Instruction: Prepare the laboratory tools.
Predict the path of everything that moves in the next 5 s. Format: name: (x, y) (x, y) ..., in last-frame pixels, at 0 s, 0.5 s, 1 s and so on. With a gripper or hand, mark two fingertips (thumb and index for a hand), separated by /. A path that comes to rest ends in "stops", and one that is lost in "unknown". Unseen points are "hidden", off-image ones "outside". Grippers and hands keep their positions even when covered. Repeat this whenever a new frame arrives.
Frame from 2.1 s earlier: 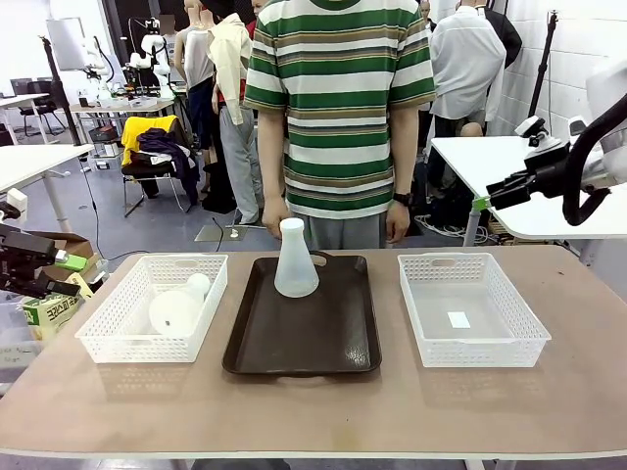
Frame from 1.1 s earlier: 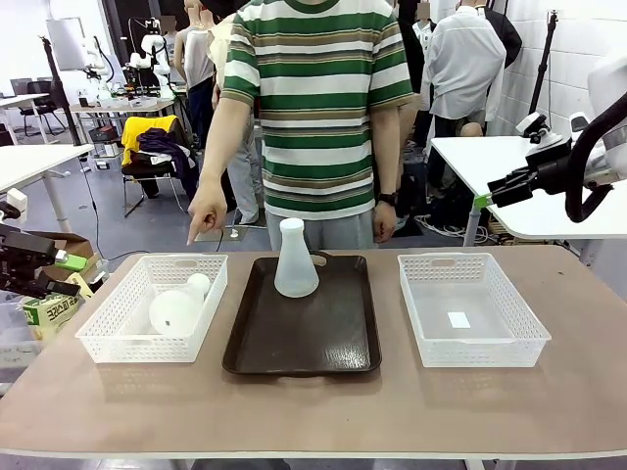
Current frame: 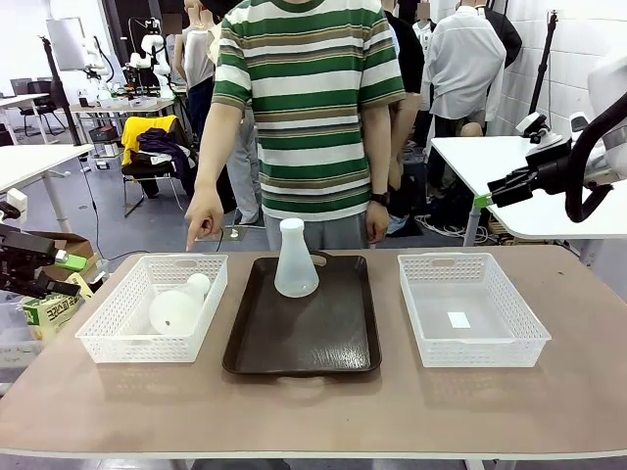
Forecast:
hand on the left: (215, 233)/(188, 250) (220, 231)/(190, 246) (230, 230)/(216, 234) (256, 231)/(247, 235) (285, 231)/(279, 238) stops
hand on the right: (369, 235)/(373, 244) (384, 233)/(387, 241) (382, 233)/(386, 242) (383, 233)/(386, 242) (384, 233)/(387, 242) (386, 233)/(389, 242) (388, 234)/(391, 243) stops
robot's left gripper: (82, 267)/(77, 291) (126, 219)/(108, 238) (188, 235)/(155, 238) (195, 265)/(161, 265) (206, 280)/(172, 280) (213, 281)/(178, 281) (212, 281)/(178, 281) (210, 282)/(176, 282) (211, 285)/(177, 284) (211, 289)/(179, 288) (207, 296)/(187, 295)

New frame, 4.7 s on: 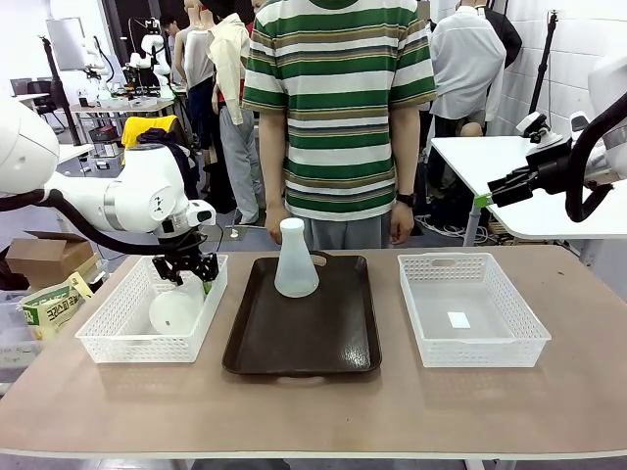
translucent white conical flask: (177, 307) (172, 306) (171, 305) (171, 305) (171, 305) (171, 305) (171, 305) (171, 305) (171, 305) (168, 300) (150, 270)
hand on the left: (287, 233)/(280, 242) (287, 233)/(280, 242) (287, 232)/(280, 241) (287, 231)/(280, 240) (283, 228)/(274, 240) (279, 225)/(268, 241) (275, 229)/(266, 249) (272, 231)/(266, 250) (269, 232)/(263, 252) (273, 232)/(263, 252) (276, 230)/(264, 251)
hand on the right: (393, 236)/(396, 245) (390, 234)/(394, 243) (390, 234)/(393, 243) (389, 233)/(392, 242) (384, 232)/(387, 241) (380, 231)/(383, 240) (372, 231)/(376, 239) (365, 233)/(369, 242) (367, 233)/(371, 241) (376, 231)/(379, 238) (383, 231)/(386, 239)
robot's left gripper: (209, 294)/(184, 293) (206, 295)/(186, 293) (204, 294)/(185, 292) (205, 294)/(185, 292) (205, 294)/(185, 292) (205, 294)/(185, 292) (205, 294)/(185, 292) (205, 294)/(185, 292) (205, 294)/(185, 292) (203, 290)/(183, 288) (182, 265)/(162, 263)

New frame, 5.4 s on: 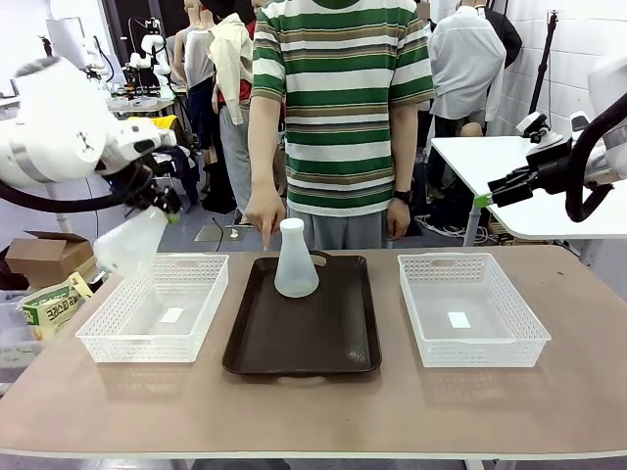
translucent white conical flask: (132, 241) (173, 212) (194, 207) (202, 217) (258, 247) (287, 269) (301, 279) (302, 296) (299, 306) (298, 307) (299, 311)
hand on the left: (278, 228)/(265, 250) (277, 228)/(264, 250) (276, 228)/(263, 250) (275, 229)/(263, 250) (276, 228)/(264, 250) (284, 228)/(275, 240) (285, 229)/(278, 238) stops
robot's left gripper: (176, 222)/(158, 218) (227, 176)/(217, 168) (222, 189)/(229, 173) (224, 193)/(232, 176) (261, 222)/(276, 199) (302, 246)/(312, 225) (319, 255)/(327, 235) (320, 269)/(326, 251) (316, 282)/(321, 267) (315, 282)/(320, 266) (309, 288)/(317, 263)

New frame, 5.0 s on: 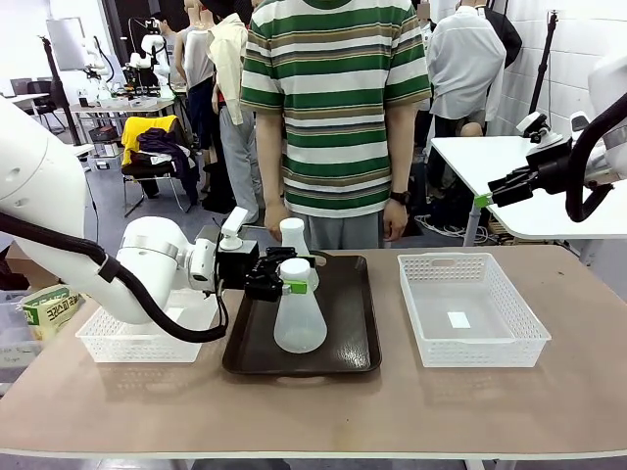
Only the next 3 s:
hand on the left: (287, 230)/(280, 240) (287, 230)/(280, 240) (287, 230)/(280, 240) (290, 229)/(283, 238) (293, 228)/(285, 237) (298, 227)/(290, 236) (301, 227)/(293, 236)
hand on the right: (385, 233)/(388, 241) (385, 233)/(388, 242) (386, 233)/(389, 242) (388, 233)/(391, 242) (390, 233)/(393, 242) (397, 235)/(400, 243) (400, 236)/(403, 245)

